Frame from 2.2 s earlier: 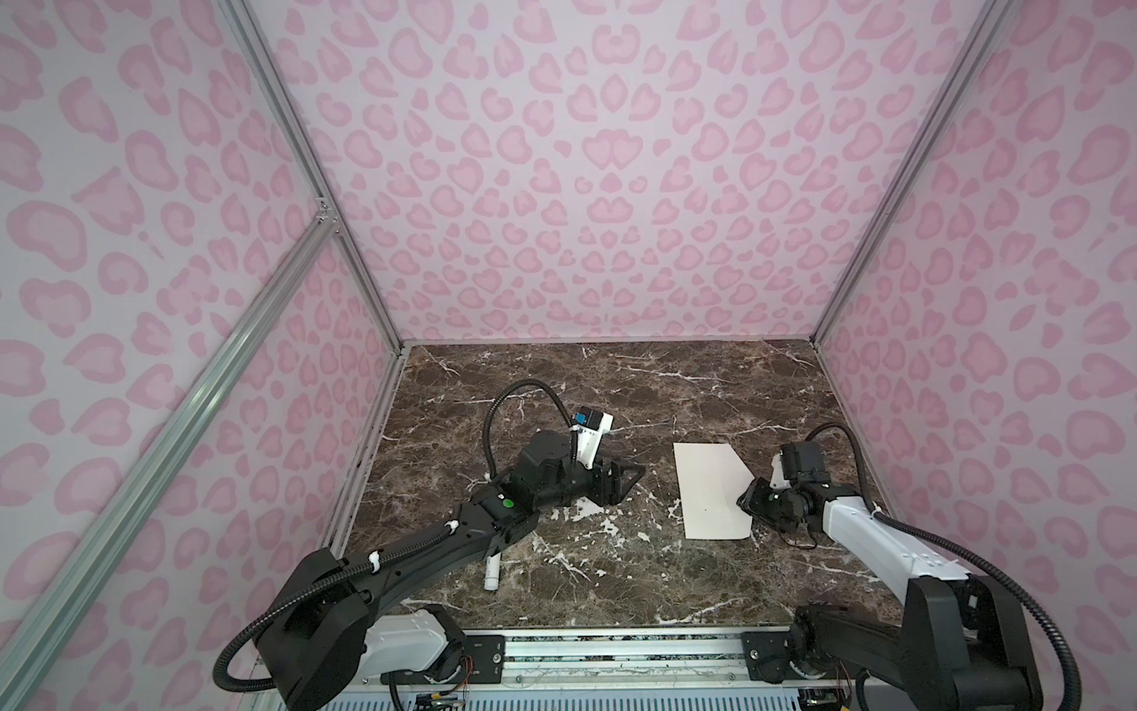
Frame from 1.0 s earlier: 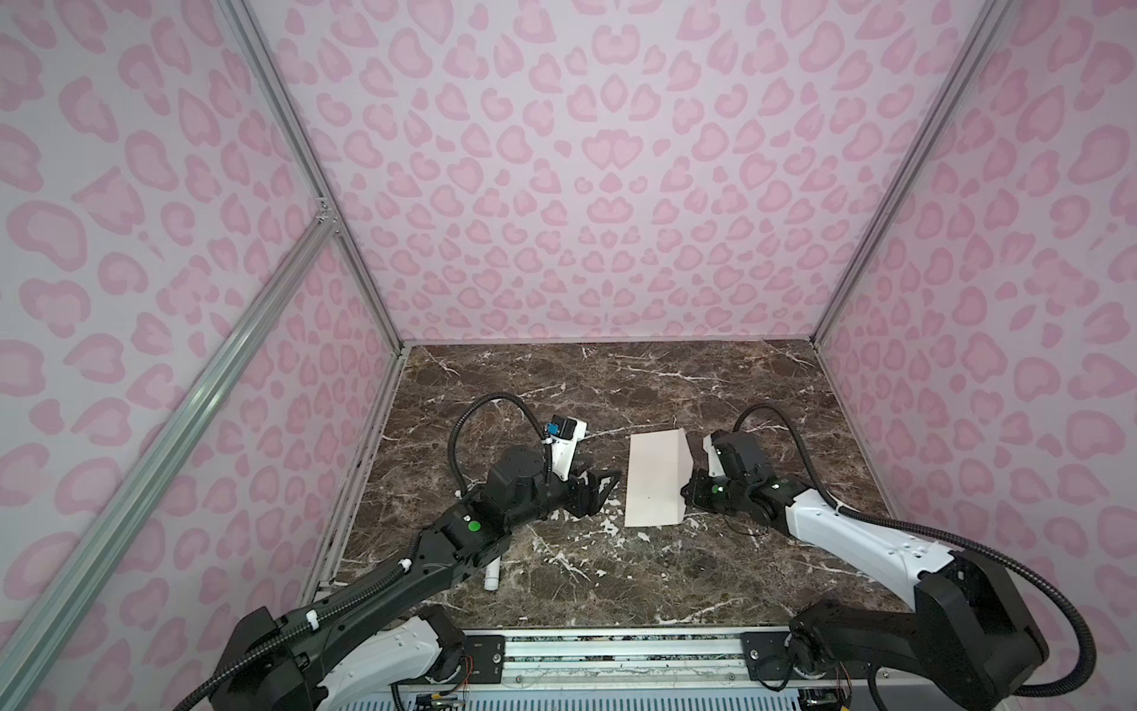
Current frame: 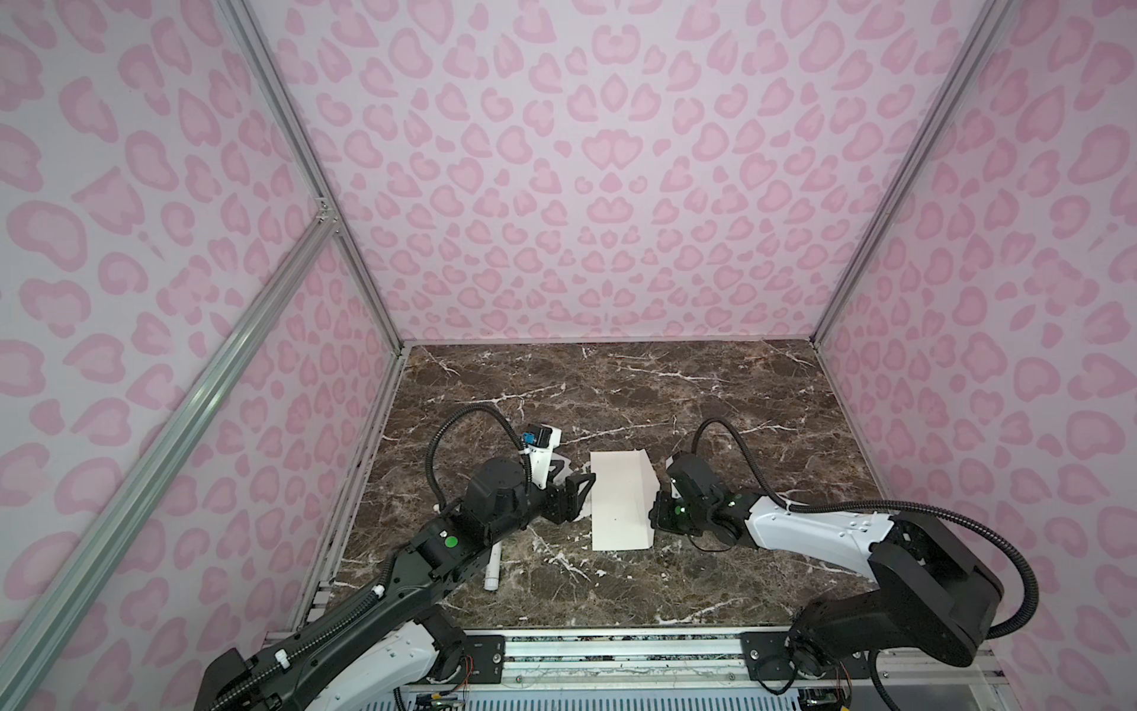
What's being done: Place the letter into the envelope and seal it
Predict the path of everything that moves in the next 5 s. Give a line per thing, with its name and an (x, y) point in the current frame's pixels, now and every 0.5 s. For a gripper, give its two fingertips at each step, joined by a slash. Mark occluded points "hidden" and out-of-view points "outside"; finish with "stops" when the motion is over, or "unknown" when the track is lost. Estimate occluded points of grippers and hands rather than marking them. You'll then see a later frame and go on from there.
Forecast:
pale lilac letter card: (549, 478) (549, 478) (549, 478) (547, 478) (540, 478) (540, 478) (541, 479) (543, 479) (548, 472) (573, 453) (648, 443)
robot's left gripper: (566, 464)/(594, 476) (559, 462)/(589, 474) (529, 458)/(563, 467) (488, 459)/(526, 464) (478, 465)/(517, 469) (477, 467)/(517, 471) (477, 470)/(516, 473) (478, 471)/(517, 475) (483, 471)/(524, 476) (501, 454)/(543, 461) (553, 438)/(586, 446)
robot's right gripper: (649, 516)/(651, 516) (646, 504)/(664, 507) (654, 478)/(673, 483) (583, 467)/(601, 473) (546, 470)/(563, 478) (544, 476)/(556, 482) (545, 476)/(550, 479) (545, 477)/(546, 477) (547, 469)/(547, 469) (578, 449)/(578, 449) (654, 445)/(655, 445)

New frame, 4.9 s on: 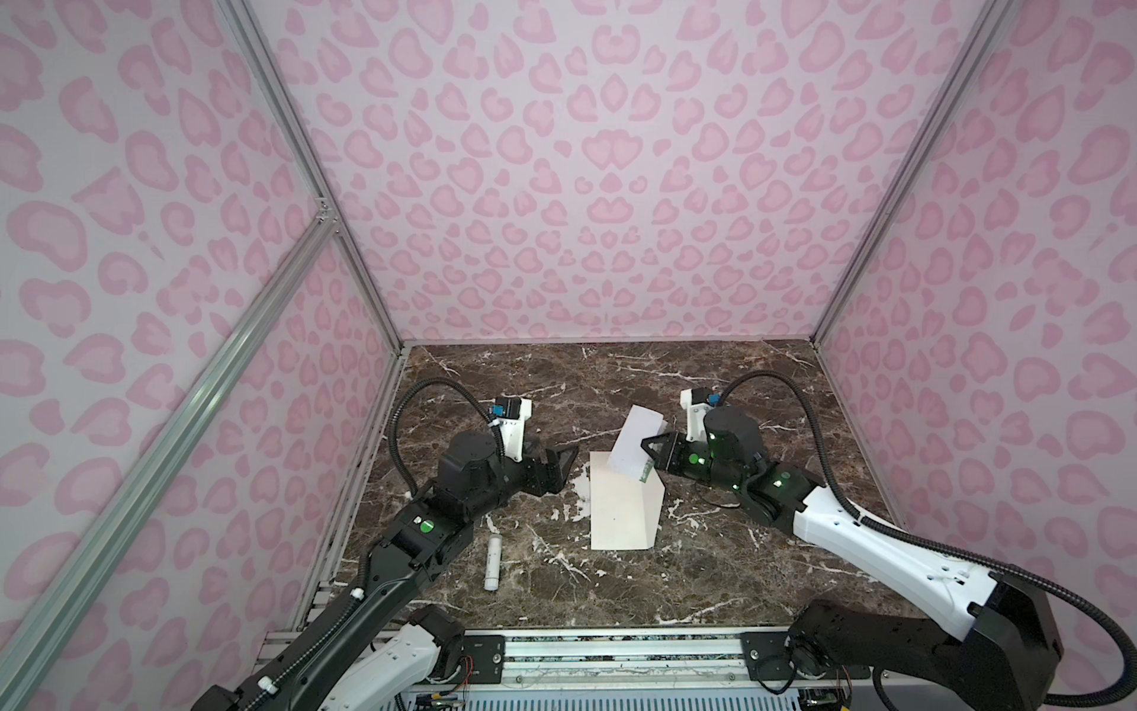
pale lilac letter card: (636, 443) (663, 446) (657, 447) (649, 446) (644, 446) stops
robot's left gripper: (541, 439)/(577, 447) (594, 430)/(619, 438) (625, 426)/(641, 430) (637, 428)/(649, 432) (641, 430)/(647, 433) (643, 430)/(644, 431) stops
robot's right gripper: (642, 444)/(643, 444) (672, 447)/(672, 447) (667, 450)/(667, 450) (655, 446)/(655, 446) (653, 448)/(653, 448) (655, 449)/(658, 450) (660, 461)/(677, 460) (651, 452)/(663, 449) (631, 452)/(638, 449) (628, 447)/(631, 446) (624, 449)/(624, 448)

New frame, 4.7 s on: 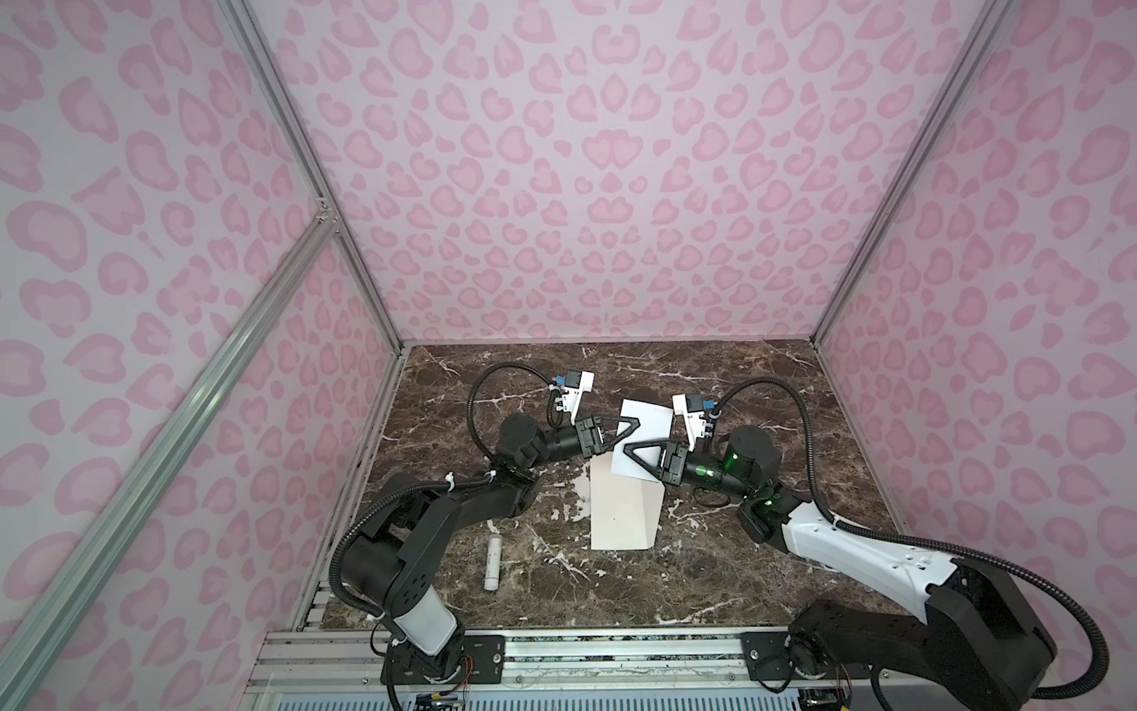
pale lilac letter card: (641, 439) (641, 443) (654, 449) (659, 462) (654, 484) (663, 482) (664, 485) (663, 489) (659, 491) stops
robot's left gripper: (639, 424)/(639, 424) (638, 426)/(639, 426) (632, 424)/(637, 427) (608, 430)/(622, 433) (589, 445)/(605, 445) (594, 477)/(604, 477) (599, 487)/(608, 487) (599, 497)/(607, 497) stops
robot's right gripper: (625, 448)/(627, 448) (624, 449)/(624, 449) (634, 457)/(634, 457) (648, 466)/(649, 466) (642, 490)/(642, 490) (650, 487)/(651, 487) (652, 492)/(652, 492) (650, 496)/(650, 496) (649, 501)/(649, 501) (647, 507)/(648, 507) (640, 507)/(651, 506)

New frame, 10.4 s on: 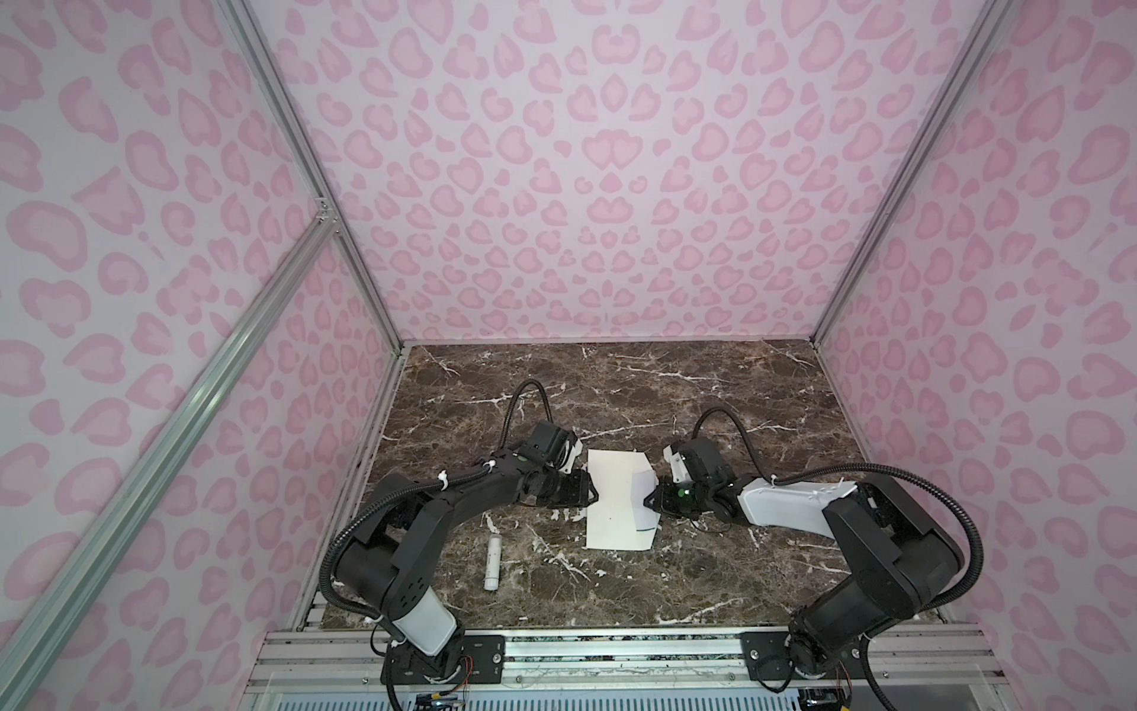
cream envelope: (622, 499) (622, 499) (622, 500) (622, 501) (625, 501) (628, 503) (632, 504) (633, 506) (633, 507) (635, 507) (644, 508)

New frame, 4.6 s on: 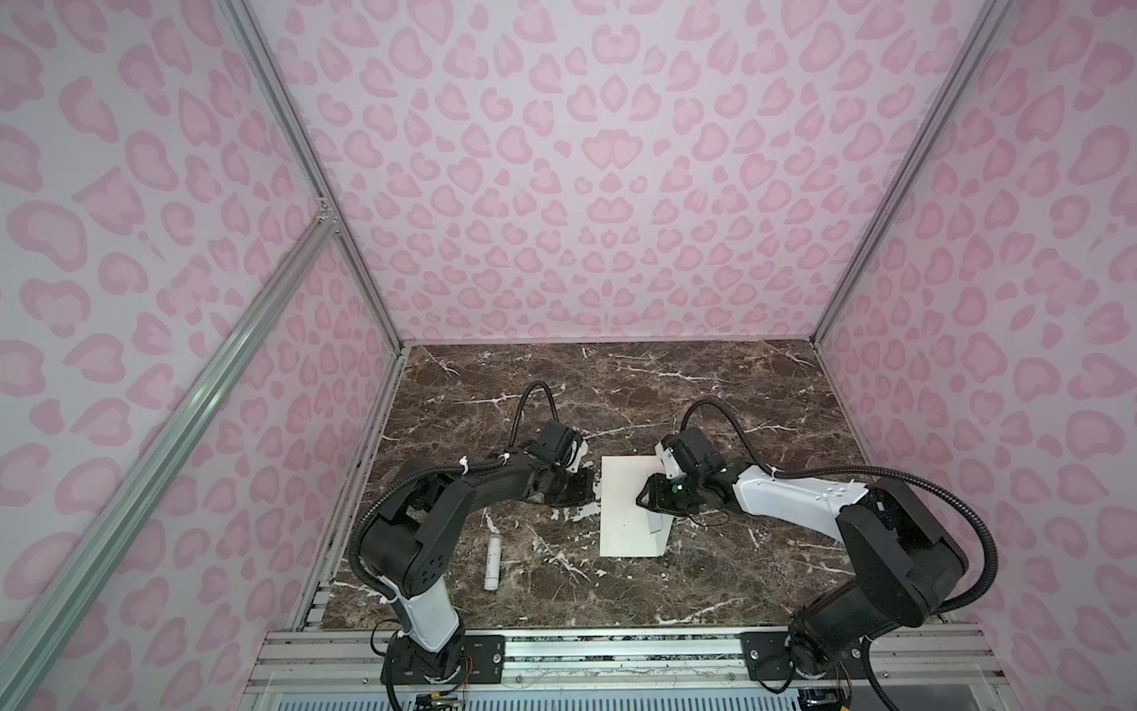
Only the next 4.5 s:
robot's left gripper: (594, 499)/(595, 499) (597, 499)/(599, 499) (621, 496)/(624, 496) stops

